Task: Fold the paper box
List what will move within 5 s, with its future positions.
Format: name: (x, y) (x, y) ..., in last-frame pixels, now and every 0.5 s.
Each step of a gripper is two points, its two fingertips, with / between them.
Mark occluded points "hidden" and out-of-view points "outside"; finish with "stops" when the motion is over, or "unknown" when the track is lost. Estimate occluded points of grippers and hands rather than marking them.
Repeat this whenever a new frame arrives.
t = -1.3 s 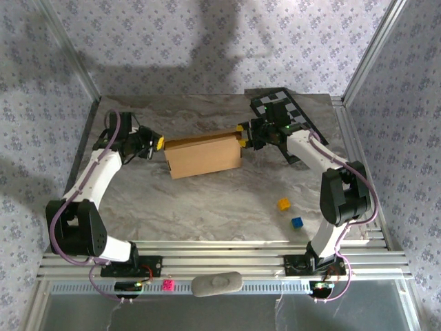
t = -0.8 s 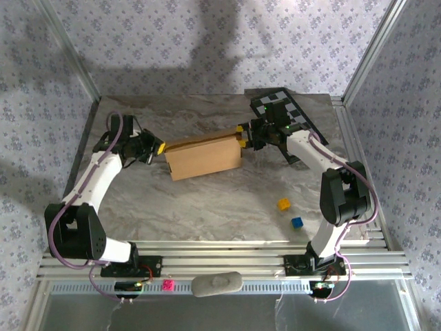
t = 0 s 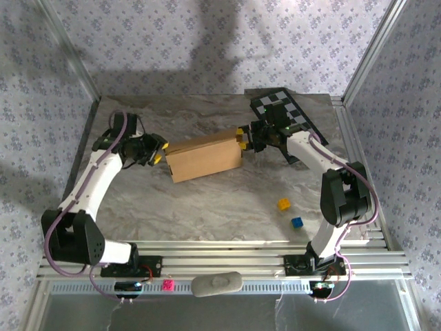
brown cardboard box: (205, 156) (206, 156) (207, 156) (210, 156) (213, 156) stops
robot's left gripper: (161, 156)/(166, 146) (167, 155)/(168, 153) (168, 155)/(169, 154) (171, 163)/(172, 162) (171, 183)/(176, 179) (160, 177)/(172, 167) (107, 171)/(129, 152) (107, 186)/(133, 178) (115, 174)/(138, 167) (121, 168)/(144, 163) (119, 163)/(142, 158)
robot's right gripper: (238, 134)/(240, 143) (240, 136)/(241, 143) (243, 140)/(245, 148) (247, 149)/(251, 157) (255, 173)/(261, 182) (263, 158)/(279, 176) (312, 140)/(333, 159) (311, 175)/(336, 185) (296, 163)/(320, 166) (293, 159)/(316, 160) (293, 159)/(317, 160)

